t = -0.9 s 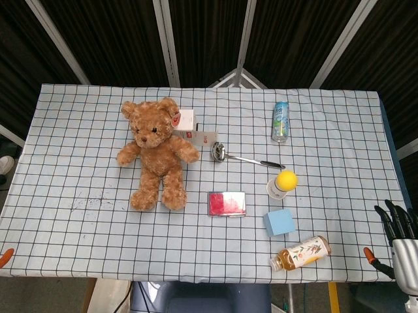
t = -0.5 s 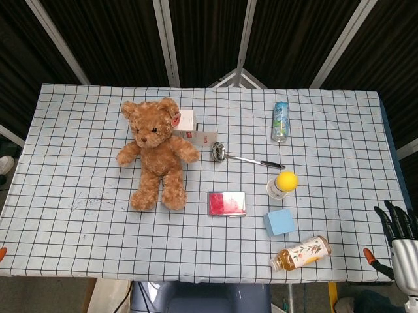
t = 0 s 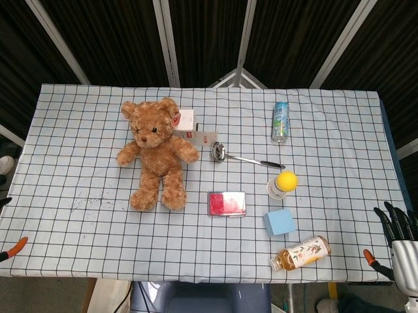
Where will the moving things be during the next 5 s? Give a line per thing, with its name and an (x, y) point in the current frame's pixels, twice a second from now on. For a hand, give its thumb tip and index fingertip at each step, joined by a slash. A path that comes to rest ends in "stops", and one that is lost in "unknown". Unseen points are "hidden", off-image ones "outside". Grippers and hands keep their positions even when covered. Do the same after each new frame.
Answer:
left robot hand: (26, 238)/(11, 199) (79, 203)/(68, 170) (112, 173)/(100, 151) (132, 162)/(121, 146) (140, 161)/(128, 146) (138, 157)/(128, 146) (131, 155)/(124, 147) (129, 155)/(123, 148) (134, 152)/(127, 145) (131, 155)/(125, 148) (134, 154)/(128, 146)

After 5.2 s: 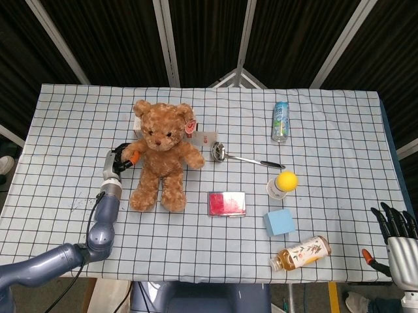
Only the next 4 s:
brown teddy bear: (162, 155) (155, 155) (162, 155) (156, 155) (164, 155) (157, 155) (163, 154) (156, 154) (153, 153)
left robot hand: (137, 153)/(131, 144) (131, 156)/(125, 149) (138, 153)/(131, 145) (133, 156)/(126, 148) (140, 153)/(132, 144) (134, 157)/(126, 147) (142, 160)/(127, 138) (95, 177)/(73, 144) (8, 220)/(0, 189)

